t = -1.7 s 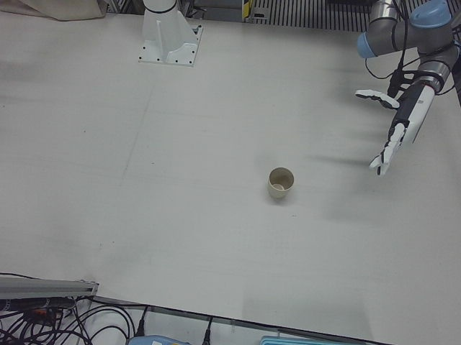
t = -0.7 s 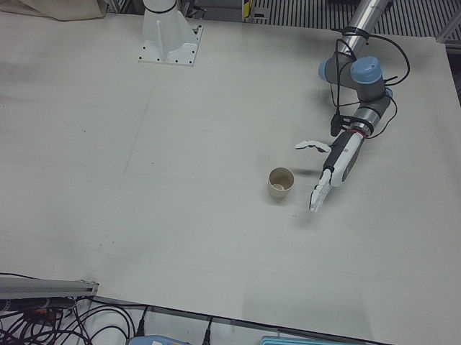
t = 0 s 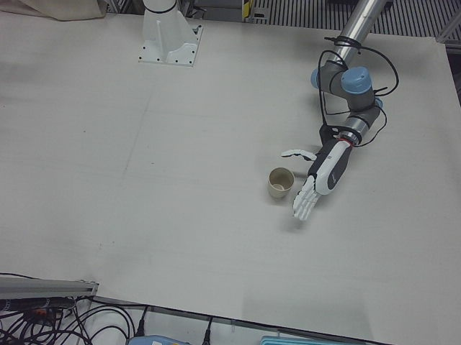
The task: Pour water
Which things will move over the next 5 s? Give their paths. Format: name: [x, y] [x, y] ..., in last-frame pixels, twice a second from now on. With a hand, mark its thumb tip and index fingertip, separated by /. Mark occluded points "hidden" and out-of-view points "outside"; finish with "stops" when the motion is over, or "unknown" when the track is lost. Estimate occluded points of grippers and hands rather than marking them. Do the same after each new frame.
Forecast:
beige cup: [280, 183] [280, 183] [276, 183] [268, 185] [261, 183] [253, 174] [246, 166] [238, 160] [231, 158] [226, 160] [222, 163]
white five-fingered robot hand: [282, 155]/[295, 210] [275, 160]/[285, 210] [268, 165]/[274, 205] [260, 171]/[262, 196] [252, 172]/[252, 187] [243, 162]/[248, 177] [235, 152]/[243, 167] [226, 146]/[237, 161] [218, 144]/[231, 159] [214, 147]/[226, 161] [210, 150]/[221, 164]

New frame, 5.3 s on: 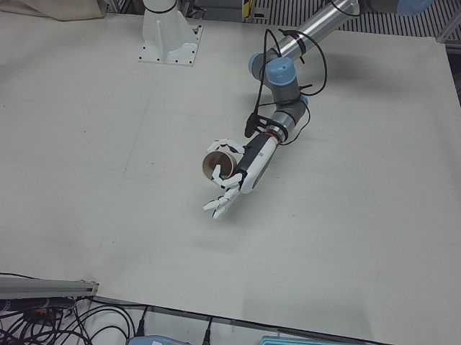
beige cup: [220, 165] [212, 161] [205, 158] [184, 150] [122, 122] [80, 104] [74, 100] [75, 101] [119, 122] [189, 153] [248, 182]
white five-fingered robot hand: [207, 152]/[218, 166] [200, 149]/[210, 163] [192, 145]/[202, 160] [172, 136]/[181, 151] [112, 108]/[117, 123] [73, 89]/[75, 104] [66, 86]/[69, 101] [68, 87]/[71, 102] [111, 109]/[116, 122] [178, 142]/[187, 155] [236, 171]/[247, 183]

